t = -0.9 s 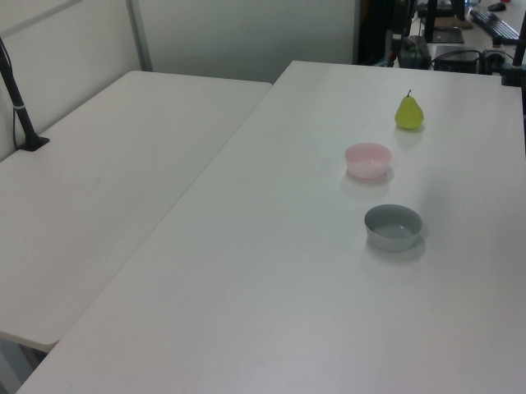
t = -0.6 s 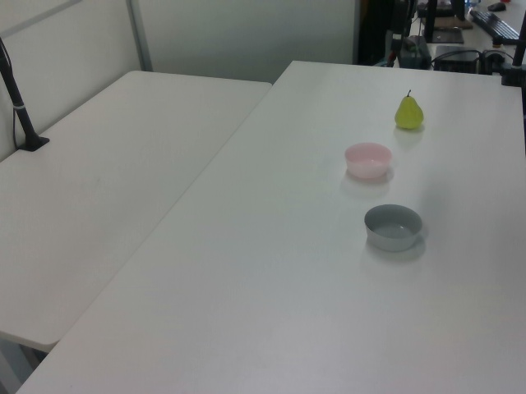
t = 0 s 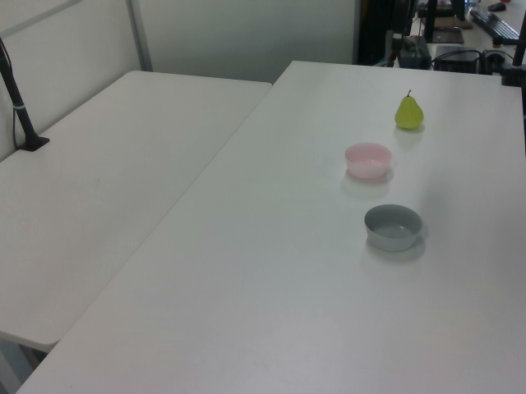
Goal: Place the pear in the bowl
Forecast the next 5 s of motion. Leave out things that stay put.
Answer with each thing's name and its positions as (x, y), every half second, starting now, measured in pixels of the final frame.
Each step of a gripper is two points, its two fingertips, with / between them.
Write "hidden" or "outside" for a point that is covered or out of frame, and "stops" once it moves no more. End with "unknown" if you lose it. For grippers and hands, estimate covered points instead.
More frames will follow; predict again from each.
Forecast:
green pear: (409, 114) (409, 114) (409, 114) (409, 114) (409, 114) (409, 114) (409, 114) (408, 110) (412, 90) (413, 54) (390, 74)
gripper: (404, 36)/(396, 49) (408, 30)/(406, 44) (423, 26)/(424, 42) (413, 60)/(410, 76) (414, 82)/(410, 98) (413, 98)/(408, 115) (412, 107)/(406, 122) (409, 110)/(404, 122) (413, 90)/(408, 101) (414, 53)/(409, 64) (391, 71)/(386, 81)

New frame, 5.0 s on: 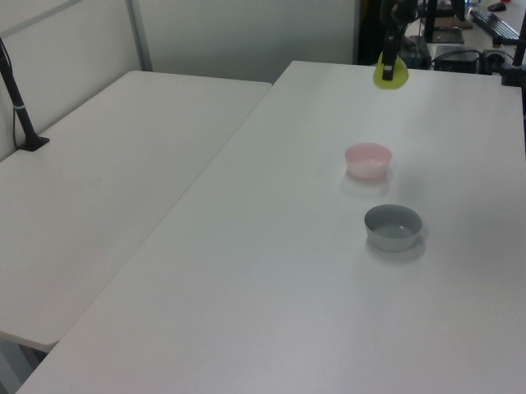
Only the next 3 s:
green pear: (391, 71) (374, 111) (363, 141) (365, 152) stops
gripper: (392, 68)/(387, 79) (374, 108)/(371, 120) (363, 138)/(360, 150) (365, 149)/(362, 163) (368, 145)/(364, 163) (372, 118)/(365, 136) (395, 66)/(385, 83)

